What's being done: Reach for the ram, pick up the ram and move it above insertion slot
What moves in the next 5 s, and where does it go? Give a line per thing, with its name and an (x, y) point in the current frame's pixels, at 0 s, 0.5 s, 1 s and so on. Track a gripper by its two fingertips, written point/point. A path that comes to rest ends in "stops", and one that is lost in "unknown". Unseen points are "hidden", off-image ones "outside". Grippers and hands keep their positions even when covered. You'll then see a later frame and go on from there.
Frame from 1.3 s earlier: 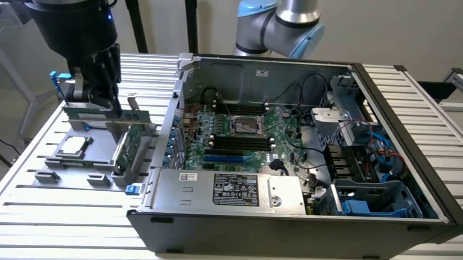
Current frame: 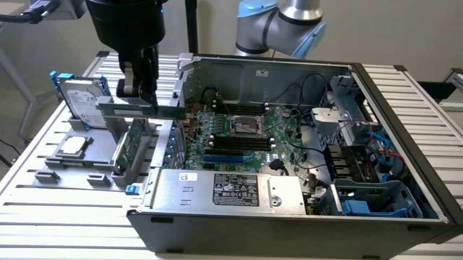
green RAM stick: (142, 111) (157, 111) (172, 110) (186, 110) (200, 109) (210, 107) (219, 105) (228, 103) (232, 102) (236, 101) (240, 100)
gripper: (155, 110)/(154, 112) (169, 110)/(169, 112) (184, 110)/(184, 111) (198, 110)/(198, 111) (213, 109)/(213, 111) (224, 108)/(224, 109) (232, 106)/(232, 107) (238, 103)/(238, 104) (244, 101)/(244, 102) (250, 99)/(250, 101) (252, 99)/(252, 101)

